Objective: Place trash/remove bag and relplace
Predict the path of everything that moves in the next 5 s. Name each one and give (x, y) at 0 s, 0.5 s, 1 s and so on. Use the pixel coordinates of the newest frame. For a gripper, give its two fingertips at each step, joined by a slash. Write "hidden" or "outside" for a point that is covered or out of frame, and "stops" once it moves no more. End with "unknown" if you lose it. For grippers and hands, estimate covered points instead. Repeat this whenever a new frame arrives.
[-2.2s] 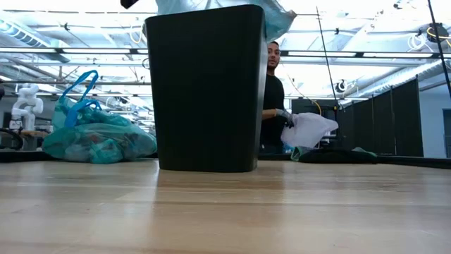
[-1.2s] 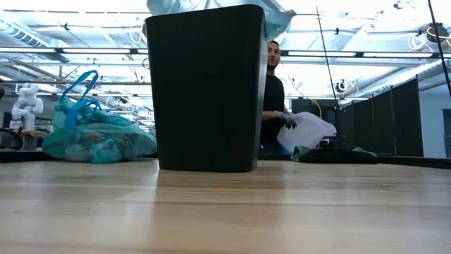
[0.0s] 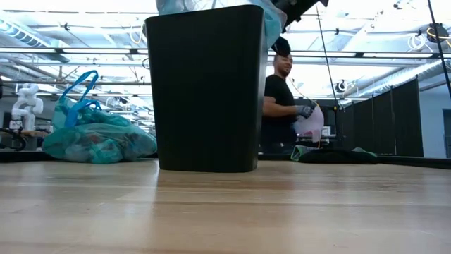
translucent teal bin liner: (218, 28) (216, 34) (215, 40) (214, 35) (214, 35) (214, 35) stops
robot's left gripper: outside outside (213, 22)/(214, 12) outside outside (199, 36)/(201, 30) (194, 46)/(196, 42) (181, 38)/(184, 35) (186, 34)/(188, 31) (176, 52)/(178, 50) outside
robot's right gripper: (241, 46)/(241, 46) (250, 74)/(250, 74) (253, 82)/(253, 82) (261, 45)/(261, 45) (249, 17)/(249, 17) (245, 11)/(245, 11) (256, 1)/(256, 1) outside (236, 12)/(236, 12) outside (239, 4)/(239, 4)

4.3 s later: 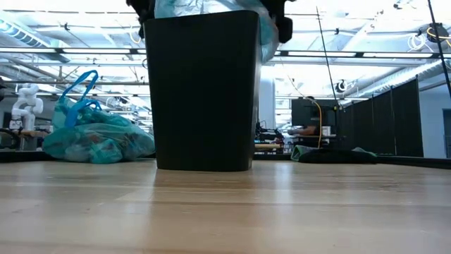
black trash bin: (203, 90) (203, 90) (203, 90) (203, 90) (203, 90) (211, 90) (222, 91) (225, 92) stops
translucent teal bin liner: (214, 31) (214, 31) (215, 31) (216, 31) (216, 30) (217, 35) (219, 40) (221, 41) stops
robot's left gripper: (177, 50)/(180, 48) (189, 7)/(191, 4) (205, 29)/(205, 28) (182, 53)/(182, 53) (176, 55)/(176, 55) (172, 69)/(172, 69) (182, 64)/(182, 64) (174, 53)/(174, 53) (160, 42)/(160, 42) (179, 8)/(179, 8) (195, 23)/(195, 23)
robot's right gripper: (235, 6)/(235, 6) (241, 3)/(241, 3) (238, 5)/(238, 5) (248, 1)/(248, 1) outside (254, 29)/(254, 29) (260, 61)/(260, 61) (270, 34)/(270, 34) (281, 11)/(281, 11) (258, 11)/(258, 11) (253, 45)/(253, 45)

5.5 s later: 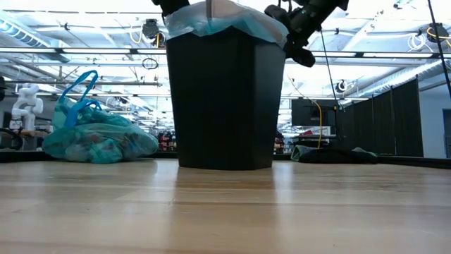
black trash bin: (225, 92) (223, 92) (223, 92) (223, 92) (223, 92) (223, 92) (223, 92) (220, 91) (214, 89) (208, 87) (205, 85)
translucent teal bin liner: (225, 39) (225, 39) (228, 37) (230, 36) (230, 36) (228, 35) (230, 35) (223, 34) (217, 32) (211, 30) (205, 28)
robot's left gripper: (196, 24)/(196, 24) (207, 22)/(207, 22) (206, 56)/(206, 56) (196, 78)/(196, 78) (193, 9)/(193, 9) (176, 37)/(176, 37) (181, 17)/(181, 17) (188, 37)/(188, 37) (169, 26)/(169, 26) (155, 31)/(155, 31) (143, 30)/(143, 30)
robot's right gripper: (265, 67)/(265, 67) (265, 72)/(265, 72) (261, 70)/(261, 70) (252, 83)/(252, 83) (253, 81)/(253, 81) (252, 81)/(252, 81) (253, 80)/(253, 80) (251, 76)/(251, 76) (255, 54)/(255, 54) (256, 51)/(256, 51) (258, 50)/(258, 50)

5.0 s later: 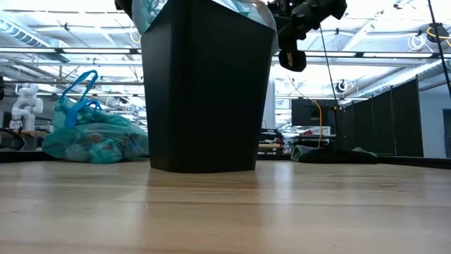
translucent teal bin liner: (205, 28) (202, 30) (202, 35) (206, 41) (209, 39) (213, 40) (215, 41) stops
robot's left gripper: (143, 30)/(143, 30) (133, 48)/(133, 48) (167, 65)/(167, 65) (173, 66)/(173, 66) (175, 65)/(175, 65) (175, 65)/(175, 65) (180, 63)/(180, 63) (180, 63)/(180, 63) (179, 61)/(179, 61) (188, 38)/(188, 38) (207, 49)/(207, 49)
robot's right gripper: (258, 50)/(258, 50) (258, 49)/(258, 49) (258, 53)/(258, 53) (270, 73)/(270, 73) (276, 54)/(276, 54) (266, 31)/(266, 31) (257, 42)/(257, 42) (259, 67)/(259, 67) (258, 73)/(258, 73) (259, 39)/(259, 39) (246, 28)/(246, 28)

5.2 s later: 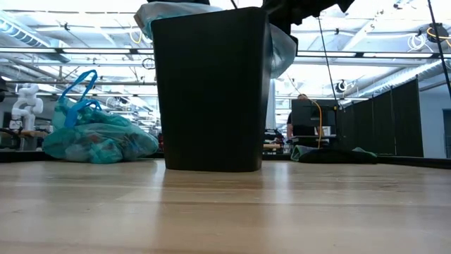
black trash bin: (212, 88) (212, 88) (212, 88) (212, 88) (212, 88) (210, 87) (209, 87) (209, 87) (209, 87) (205, 88) (200, 89)
translucent teal bin liner: (215, 43) (215, 42) (215, 41) (214, 41) (214, 40) (213, 38) (213, 36) (214, 34) (212, 34) (209, 35) (206, 37)
robot's left gripper: (206, 55)/(206, 55) (204, 56)/(204, 56) (204, 56)/(204, 56) (203, 57)/(203, 57) (201, 59)/(201, 59) (199, 60)/(199, 60) (197, 61)/(197, 61) (194, 10)/(194, 10) (159, 11)/(159, 11) (151, 18)/(151, 18) (158, 32)/(158, 32)
robot's right gripper: (245, 26)/(245, 26) (251, 12)/(251, 12) (255, 20)/(255, 20) (245, 7)/(245, 7) outside (227, 28)/(227, 28) outside outside outside (250, 5)/(250, 5) (249, 10)/(249, 10)

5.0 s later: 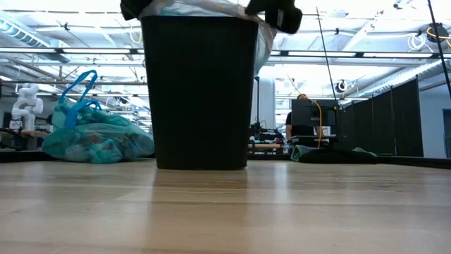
black trash bin: (200, 89) (198, 89) (192, 89) (194, 89) (195, 89) (196, 90) (215, 93) (211, 93) (209, 92) (209, 93) (212, 94)
robot's left gripper: (158, 32)/(158, 32) (159, 20)/(159, 20) outside (168, 31)/(168, 31) (154, 50)/(154, 50) (151, 63)/(151, 63) (168, 68)/(168, 68) (156, 28)/(156, 28) (149, 40)/(149, 40) (152, 49)/(152, 49) (153, 57)/(153, 57)
robot's right gripper: (249, 15)/(249, 15) (240, 10)/(240, 10) (236, 26)/(236, 26) (235, 30)/(235, 30) (234, 32)/(234, 32) (233, 37)/(233, 37) (241, 63)/(241, 63) (246, 60)/(246, 60) (245, 59)/(245, 59) (246, 60)/(246, 60) (257, 67)/(257, 67)

